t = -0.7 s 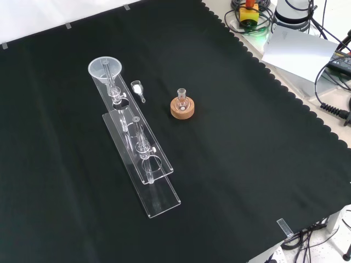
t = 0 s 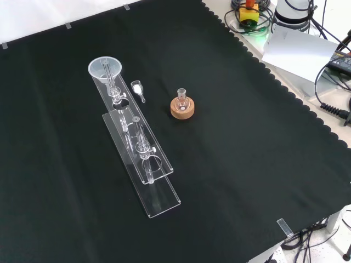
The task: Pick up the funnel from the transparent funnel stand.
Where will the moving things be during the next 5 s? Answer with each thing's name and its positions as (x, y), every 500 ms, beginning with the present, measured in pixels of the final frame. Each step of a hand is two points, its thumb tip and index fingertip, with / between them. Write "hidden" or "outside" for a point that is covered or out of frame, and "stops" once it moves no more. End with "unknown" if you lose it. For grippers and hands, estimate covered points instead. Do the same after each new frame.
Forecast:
five-fingered robot hand: outside outside outside outside (131, 28)/(93, 22) (130, 44)/(87, 38) (130, 60)/(82, 55) (130, 68)/(79, 63) (132, 71)/(80, 68) (133, 74)/(79, 73) (131, 73)/(78, 74)

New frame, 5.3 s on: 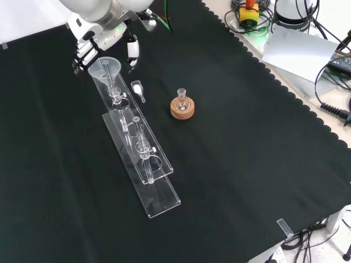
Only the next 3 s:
translucent plastic funnel: (105, 71) (105, 71) (105, 71) (106, 71) (106, 70) (107, 62) (107, 47)
five-fingered robot hand: (129, 72)/(77, 74) (129, 74)/(77, 75) (128, 75)/(77, 78) (128, 75)/(78, 79) (129, 75)/(82, 79) (127, 69)/(83, 71) (127, 54)/(81, 54)

